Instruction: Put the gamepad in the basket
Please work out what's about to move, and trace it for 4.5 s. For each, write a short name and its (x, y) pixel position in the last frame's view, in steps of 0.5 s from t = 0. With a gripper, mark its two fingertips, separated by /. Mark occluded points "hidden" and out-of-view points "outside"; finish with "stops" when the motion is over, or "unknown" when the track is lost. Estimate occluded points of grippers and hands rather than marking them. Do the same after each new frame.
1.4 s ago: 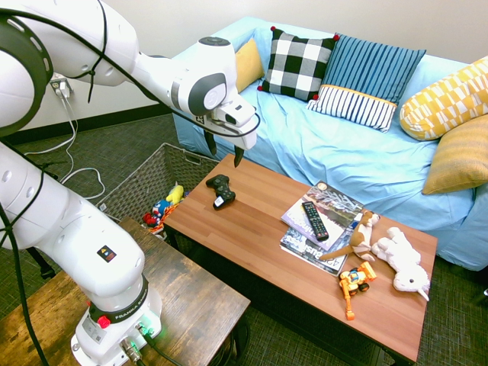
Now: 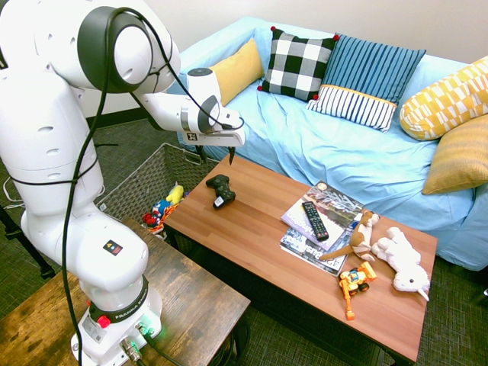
black gamepad: (221, 191) (221, 191) (221, 191) (221, 191) (216, 184) (209, 176) (202, 168) (189, 177) (175, 189) (162, 201)
gripper: (230, 162)/(209, 161) (233, 178)/(212, 180) (234, 184)/(214, 186) (234, 188)/(214, 189) (232, 191)/(214, 191) (230, 193)/(218, 192) (218, 172)/(206, 170) (175, 161)/(164, 159) (165, 184)/(155, 183) (172, 184)/(161, 183)

